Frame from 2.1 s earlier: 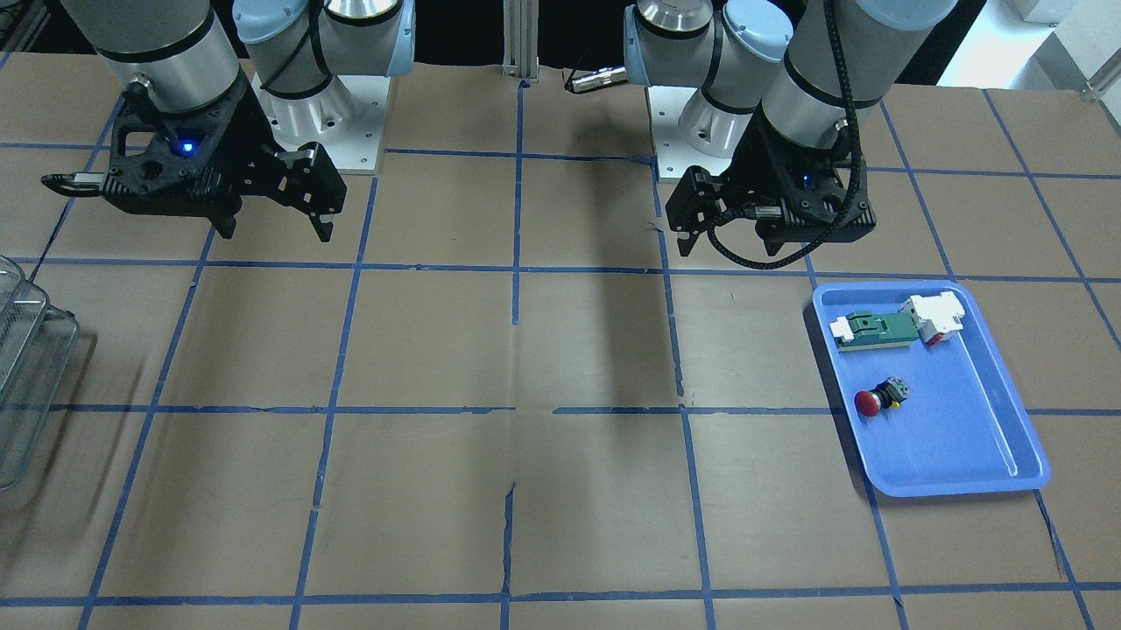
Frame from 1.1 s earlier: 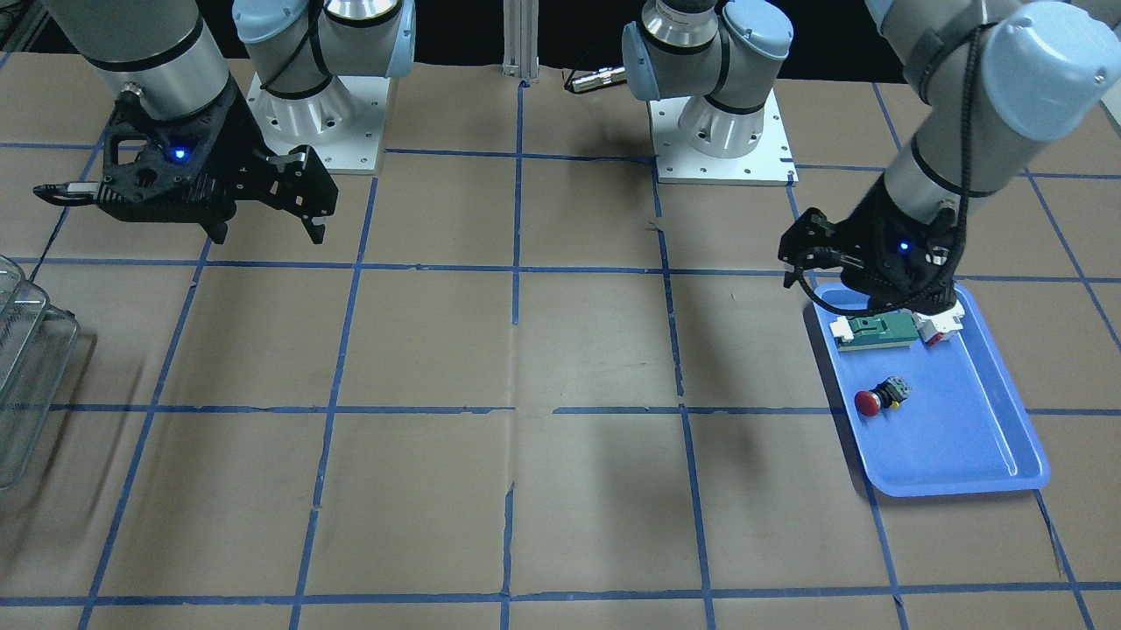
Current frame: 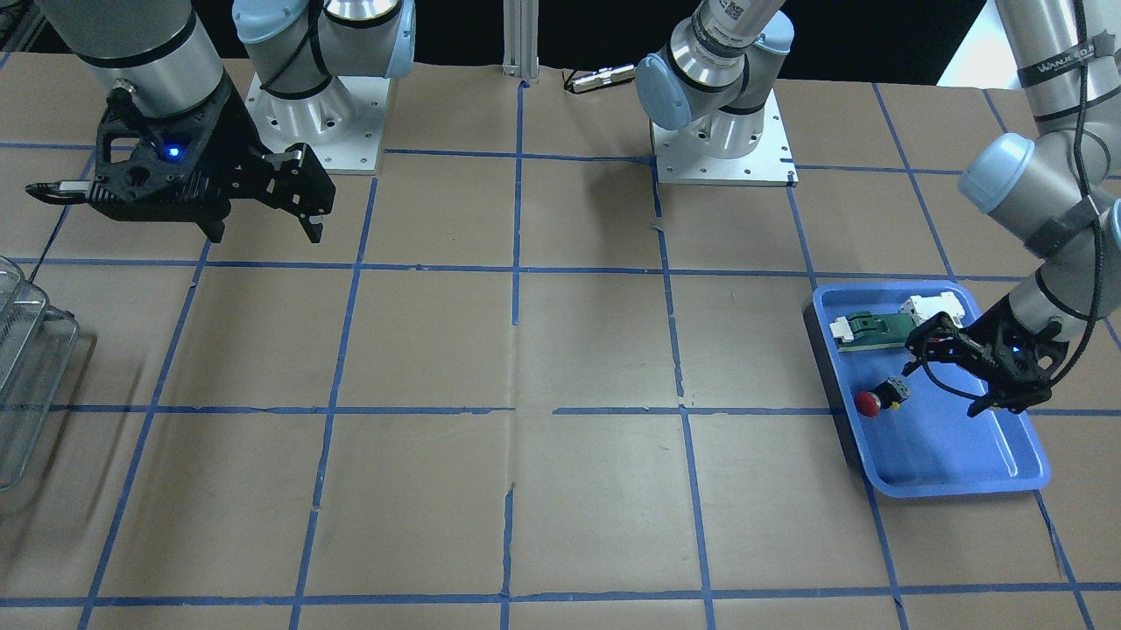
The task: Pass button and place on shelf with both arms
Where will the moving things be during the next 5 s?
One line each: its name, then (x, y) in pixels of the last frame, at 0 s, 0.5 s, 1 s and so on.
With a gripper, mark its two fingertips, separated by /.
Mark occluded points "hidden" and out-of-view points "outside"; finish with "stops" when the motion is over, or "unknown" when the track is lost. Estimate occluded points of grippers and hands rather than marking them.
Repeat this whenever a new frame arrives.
red push button: (881, 397) (881, 397) (881, 397) (881, 397) (882, 398) (887, 400) (873, 397) (752, 361) (630, 326) (537, 287) (481, 243)
robot's left gripper: (966, 410)/(906, 373) (954, 414)/(903, 371) (934, 415)/(892, 366) (907, 401)/(870, 352) (894, 395)/(875, 370) (907, 400)/(892, 381) (912, 406)/(897, 384) (808, 393)/(798, 367) (656, 358)/(652, 330) (528, 299)/(529, 269) (460, 246)/(464, 217)
robot's right gripper: (313, 235)/(223, 234) (314, 233)/(224, 234) (314, 233)/(224, 234) (315, 234)/(225, 234) (316, 233)/(227, 234) (316, 233)/(227, 234) (317, 233)/(227, 233) (302, 237)/(212, 236) (322, 227)/(234, 251) (323, 198)/(247, 255) (320, 159)/(265, 229)

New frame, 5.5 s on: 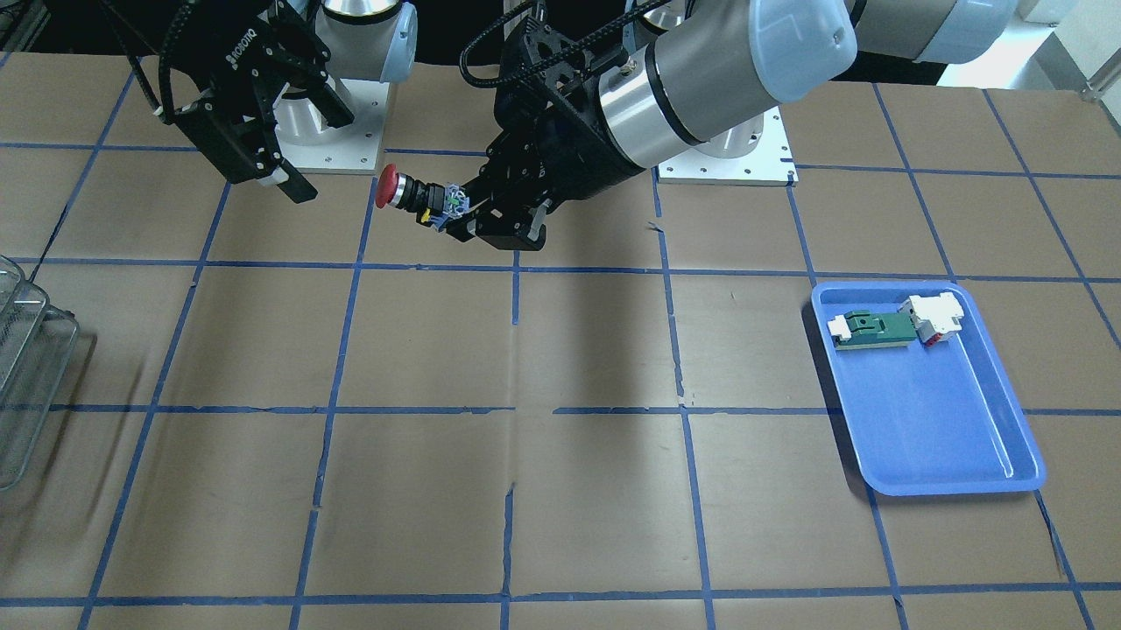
red push button: (422, 198) (419, 191) (414, 176) (409, 159) (407, 145) (409, 135) (410, 132) (354, 156) (268, 194) (221, 215) hidden
robot's left gripper: (450, 233)/(455, 203) (447, 227)/(452, 197) (440, 207)/(446, 178) (434, 192)/(440, 163) (434, 176)/(440, 148) (435, 173)/(441, 145) (437, 168)/(443, 140) (465, 188)/(466, 129) (594, 230)/(552, 157) (749, 217)/(676, 166) (794, 194)/(709, 163)
robot's right gripper: (342, 129)/(307, 199) (357, 116)/(335, 183) (374, 116)/(354, 185) (388, 112)/(366, 184) (399, 106)/(376, 176) (401, 119)/(385, 168) (401, 127)/(391, 158) (401, 124)/(390, 156) (340, 162)/(327, 192) (115, 249)/(89, 277) outside

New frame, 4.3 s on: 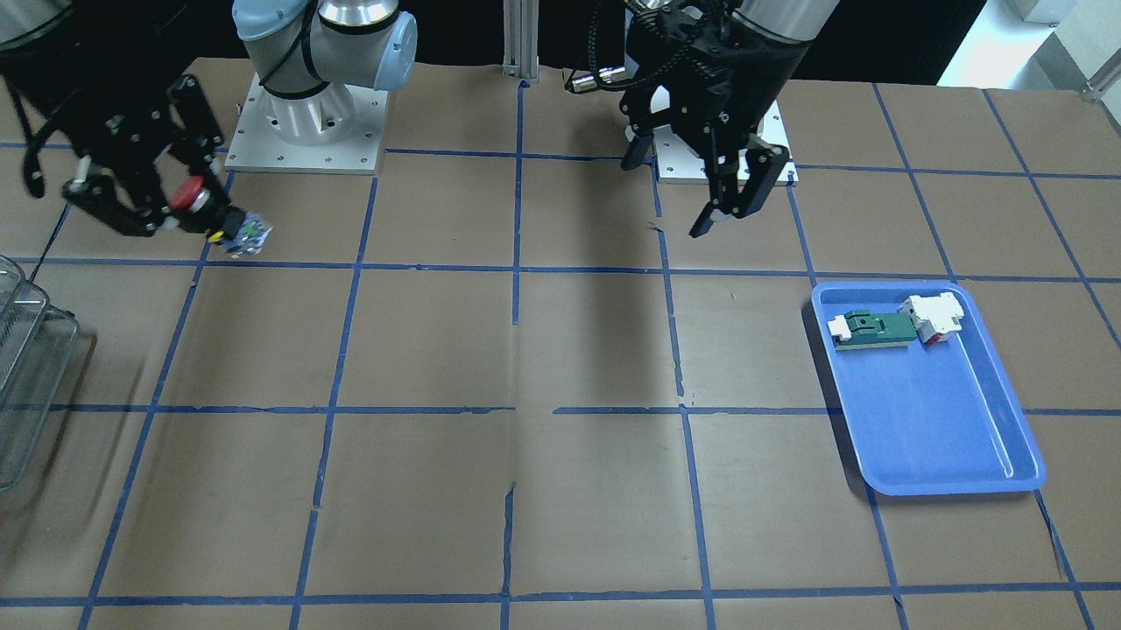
robot's left gripper: (689, 233)/(628, 172) (786, 204)/(702, 166) (797, 181)/(711, 157) (805, 175)/(719, 157) (826, 175)/(739, 169) (829, 178)/(744, 174) (827, 181)/(743, 179) (824, 184)/(743, 189) stops
robot's right gripper: (226, 206)/(206, 234) outside outside outside outside outside (155, 226)/(50, 263) (294, 216)/(192, 227) (309, 220)/(216, 216) (298, 221)/(207, 217) (294, 222)/(202, 219)

